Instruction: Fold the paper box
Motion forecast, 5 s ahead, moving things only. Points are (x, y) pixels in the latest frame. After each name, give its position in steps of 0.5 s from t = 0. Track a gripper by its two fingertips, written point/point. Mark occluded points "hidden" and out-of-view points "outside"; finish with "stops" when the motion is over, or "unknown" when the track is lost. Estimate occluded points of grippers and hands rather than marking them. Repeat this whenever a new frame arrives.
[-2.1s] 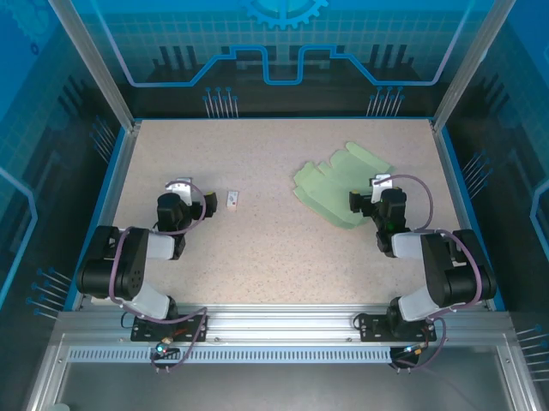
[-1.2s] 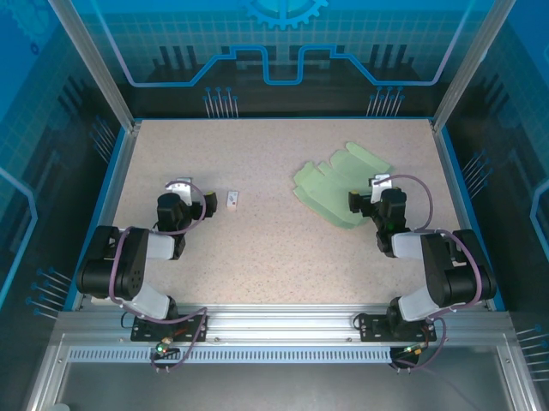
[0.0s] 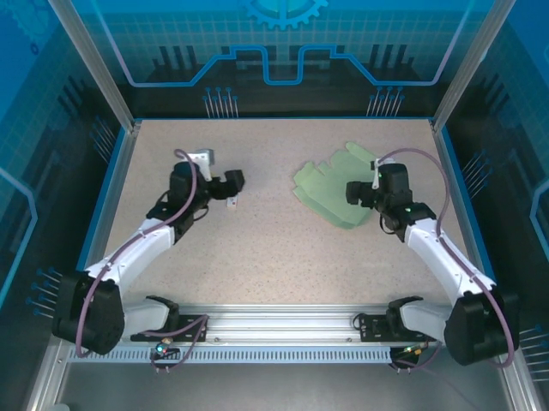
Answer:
light green paper box blank: (342, 185) (342, 185) (342, 185) (339, 184) (335, 182) (332, 182) (325, 180) (324, 180) (319, 173) (305, 152) (290, 128)
robot's left gripper: (213, 175)/(238, 173) (257, 200)/(280, 201) (265, 202)/(286, 203) (270, 202)/(287, 201) (278, 202)/(292, 197) (287, 207)/(299, 199) (291, 209)/(301, 199) (295, 204)/(298, 201) (295, 195)/(295, 195) (272, 151)/(272, 151) (258, 134)/(258, 134)
robot's right gripper: (354, 186)/(384, 187) (361, 206)/(380, 213) (363, 208)/(372, 214) (363, 212)/(365, 214) (351, 201)/(352, 202) (343, 201)/(344, 202) (338, 201)/(338, 202) (336, 200)/(337, 201) (336, 205)/(338, 209) (331, 166)/(349, 167) (324, 136)/(346, 117)

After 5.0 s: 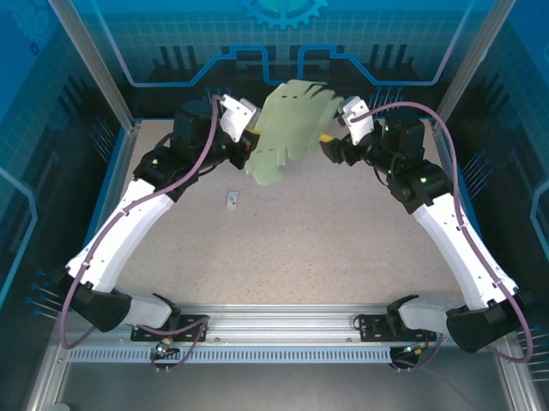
light green paper box blank: (291, 127) (283, 152) (279, 169) (284, 177) (286, 168) (296, 166) (295, 169) (294, 170) (294, 170) (293, 170) (290, 176)
robot's left gripper: (258, 133)/(258, 134) (251, 150)/(251, 150) (254, 156)/(254, 156) (259, 159)/(259, 159) (262, 153)/(264, 161) (239, 147)/(253, 168) (236, 137)/(251, 157) (230, 134)/(248, 159) (232, 134)/(248, 159) (253, 147)/(258, 156) (255, 154)/(255, 155)
robot's right gripper: (324, 136)/(346, 118) (325, 148)/(343, 121) (307, 158)/(321, 122) (290, 155)/(294, 136) (300, 150)/(301, 149) (328, 148)/(328, 147) (329, 149)/(329, 149) (326, 152)/(326, 152) (325, 151)/(325, 150) (324, 152)/(324, 151) (321, 158)/(325, 143)

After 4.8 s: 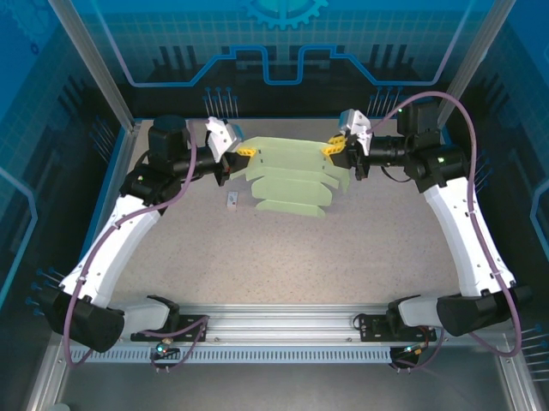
light green paper box blank: (291, 172) (289, 182) (287, 188) (286, 186) (287, 185) (291, 181) (298, 175) (301, 172) (298, 174) (295, 180) (291, 192)
robot's left gripper: (255, 151)/(256, 152) (254, 158)/(254, 159) (256, 162)/(256, 163) (256, 162)/(256, 163) (256, 162)/(257, 163) (248, 150)/(260, 172) (236, 154)/(251, 173) (216, 165)/(236, 176) (235, 167)/(252, 180) (249, 158)/(261, 174) (259, 165)/(261, 167)
robot's right gripper: (323, 152)/(323, 151) (308, 169)/(315, 139) (299, 172)/(301, 159) (302, 168)/(303, 160) (301, 169)/(302, 162) (310, 162)/(310, 161) (321, 157)/(321, 156) (322, 154)/(322, 154) (320, 151)/(320, 151) (315, 163)/(316, 163) (307, 172)/(307, 171)

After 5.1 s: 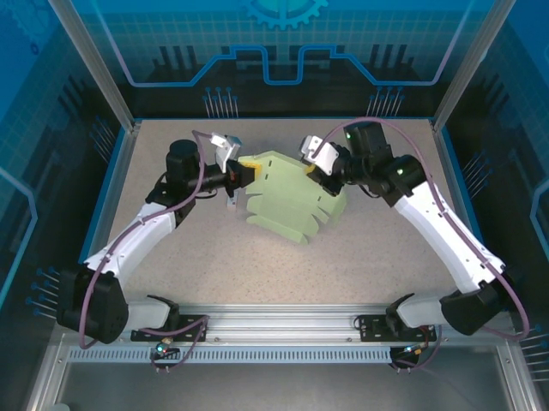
light green paper box blank: (291, 194) (286, 199) (291, 208) (296, 216) (301, 221) (303, 220) (302, 220) (299, 219) (304, 214) (303, 215) (304, 210)
robot's left gripper: (260, 166)/(261, 167) (259, 166)/(259, 166) (262, 166)/(264, 167) (252, 175)/(262, 176) (302, 219)/(307, 222) (306, 225)/(309, 227) (310, 221)/(312, 222) (307, 220)/(309, 222) (294, 210)/(303, 216) (256, 187)/(268, 189) (277, 186)/(287, 190)
robot's right gripper: (308, 170)/(308, 170) (305, 165)/(305, 165) (316, 170)/(317, 170) (327, 190)/(328, 190) (325, 195)/(326, 195) (324, 194)/(324, 194) (318, 201)/(318, 201) (313, 204)/(313, 204) (326, 190)/(327, 190) (324, 189)/(325, 189) (327, 185)/(327, 185)

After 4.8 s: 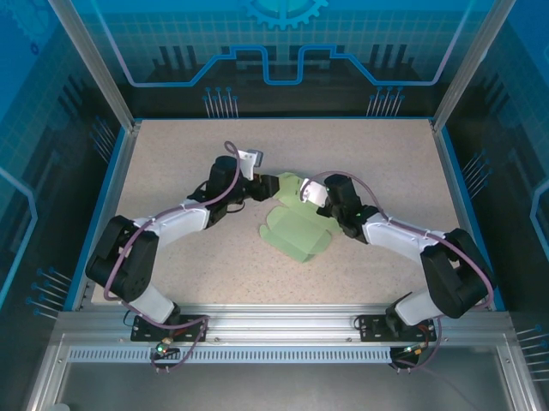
light green paper box blank: (301, 216) (309, 201) (311, 212) (310, 213) (307, 207) (304, 208) (302, 210) (302, 209) (303, 206) (303, 210) (303, 212)
robot's left gripper: (269, 179)/(280, 181) (285, 201)/(295, 208) (280, 192)/(290, 200) (284, 180)/(294, 188) (287, 188)/(294, 193) (287, 195)/(293, 199) (283, 191)/(291, 196) (286, 196)/(292, 200) (293, 200)/(300, 206) (274, 169)/(284, 175) (284, 166)/(290, 170)
robot's right gripper: (324, 189)/(324, 188) (327, 176)/(328, 176) (329, 186)/(329, 185) (325, 188)/(326, 188) (325, 185)/(325, 184) (324, 182)/(324, 182) (324, 183)/(324, 183) (324, 184)/(324, 183) (324, 182)/(324, 181) (323, 185)/(324, 185) (321, 186)/(322, 186)

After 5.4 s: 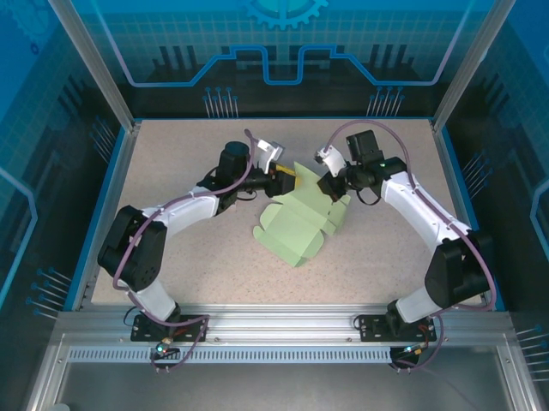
robot's left gripper: (293, 174)/(299, 179) (270, 176)/(280, 181) (236, 171)/(250, 172) (240, 173)/(253, 174) (247, 173)/(260, 173) (259, 180)/(269, 181) (270, 186)/(279, 188) (276, 189)/(284, 192) (281, 188)/(289, 192) (285, 189)/(293, 193) (285, 186)/(294, 191)

